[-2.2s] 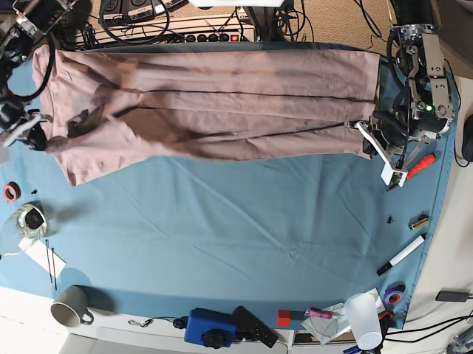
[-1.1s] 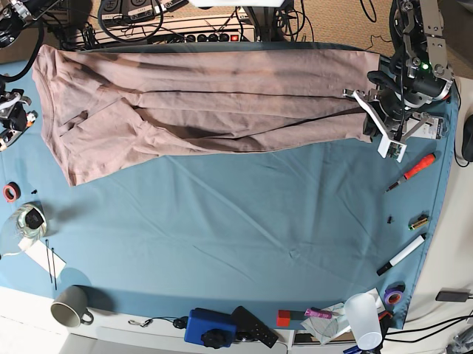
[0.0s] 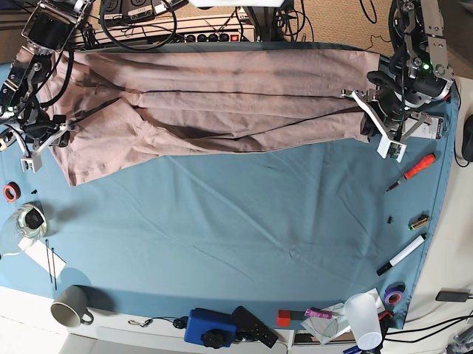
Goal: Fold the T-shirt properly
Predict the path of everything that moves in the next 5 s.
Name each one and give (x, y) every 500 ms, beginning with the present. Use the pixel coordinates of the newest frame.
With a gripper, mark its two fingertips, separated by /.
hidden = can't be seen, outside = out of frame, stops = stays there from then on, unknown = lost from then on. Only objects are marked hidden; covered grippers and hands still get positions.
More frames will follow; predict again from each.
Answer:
pink T-shirt: (200, 105) (200, 105) (200, 105) (200, 105) (200, 105) (201, 105) (200, 103) (192, 95) (191, 92) stops
robot's left gripper: (363, 136)/(362, 135) (363, 136)/(362, 135) (363, 135)/(361, 134) (363, 135)/(361, 134) (361, 135)/(360, 135) (361, 135)/(359, 135) (361, 131)/(359, 131) (364, 120)/(362, 119) (364, 110)/(363, 110) (371, 111)/(369, 110) (379, 103)/(361, 97)
robot's right gripper: (69, 137)/(60, 137) (66, 136)/(66, 136) (65, 154)/(64, 154) (61, 151)/(50, 152) (83, 135)/(73, 136) (77, 139)/(76, 139) (73, 152)/(72, 153) (45, 125)/(43, 125) (36, 107)/(35, 107) (43, 87)/(42, 87) (61, 92)/(52, 93)

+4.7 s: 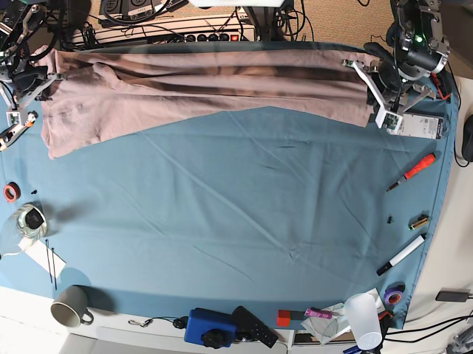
robot's left gripper: (371, 107)/(369, 106) (374, 106)/(356, 101) (366, 100)/(348, 96) (352, 95)/(350, 94) (350, 106)/(348, 105) (350, 103)/(348, 102) (356, 100)/(345, 97) (365, 110)/(344, 105) (370, 102)/(345, 100) (368, 93)/(360, 93) (347, 85)/(344, 85)
robot's right gripper: (47, 89)/(45, 89) (61, 93)/(52, 94) (61, 93)/(52, 93) (61, 93)/(52, 93) (61, 96)/(52, 97) stops

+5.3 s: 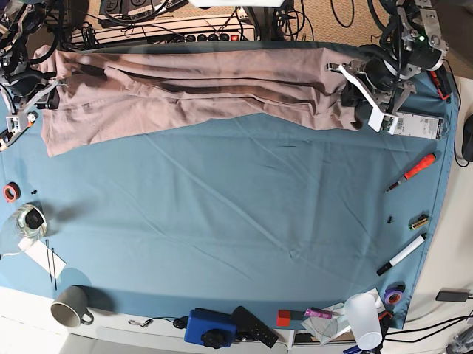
pink T-shirt: (192, 92) (177, 93) (162, 94) (146, 95) (146, 95) (146, 94) stops
robot's left gripper: (347, 106)/(344, 106) (268, 106)/(266, 104) (185, 100)/(183, 98) (170, 104)/(167, 102) (183, 122)/(164, 103) (200, 115)/(200, 115) (183, 71)/(183, 70) (202, 104)/(201, 104) (240, 129)/(240, 128) (289, 133)/(289, 132) (286, 111)/(286, 110)
robot's right gripper: (60, 99)/(51, 99) (59, 104)/(50, 104) (58, 110)/(49, 110) (58, 110)/(49, 110) (58, 110)/(49, 110) (58, 110)/(49, 111) (58, 110)/(49, 111) (58, 114)/(49, 115) (58, 115)/(49, 115) (50, 115)/(42, 115) (45, 110)/(32, 108)

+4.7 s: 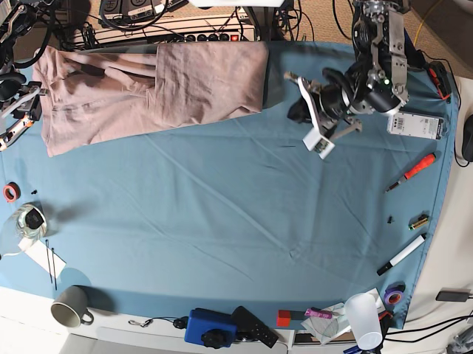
pink T-shirt: (149, 91) (149, 91) (149, 91) (152, 91) (112, 116) (110, 113) (124, 110) (137, 107) (148, 103) stops
robot's left gripper: (291, 122)/(290, 121) (285, 103)/(285, 103) (285, 104)/(284, 104) (285, 106)/(284, 106) (285, 106)/(284, 105) (290, 97)/(289, 96) (349, 94)/(348, 93) (375, 90)/(375, 89) (379, 87)/(379, 87) stops
robot's right gripper: (42, 112)/(28, 111) (47, 115)/(37, 112) (60, 104)/(51, 101) (82, 105)/(80, 104) (42, 146)/(40, 145) (39, 143)/(38, 142) (75, 138)/(73, 139) (126, 128)/(124, 129) (162, 109)/(158, 112) (163, 113)/(158, 120) (97, 131)/(96, 131)

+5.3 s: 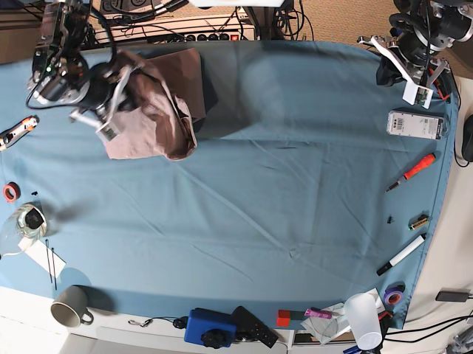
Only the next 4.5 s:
robot's left gripper: (380, 85)/(379, 85) (380, 90)/(379, 90) (381, 92)/(380, 92) (386, 93)/(385, 93) (391, 60)/(391, 60) outside outside outside outside (342, 11)/(341, 11)
robot's right gripper: (127, 102)/(127, 102) (165, 92)/(165, 92) (139, 94)/(139, 94) (126, 121)/(126, 122) (115, 60)/(115, 60) (123, 1)/(122, 1) outside outside (155, 15)/(155, 15) (157, 18)/(157, 18)

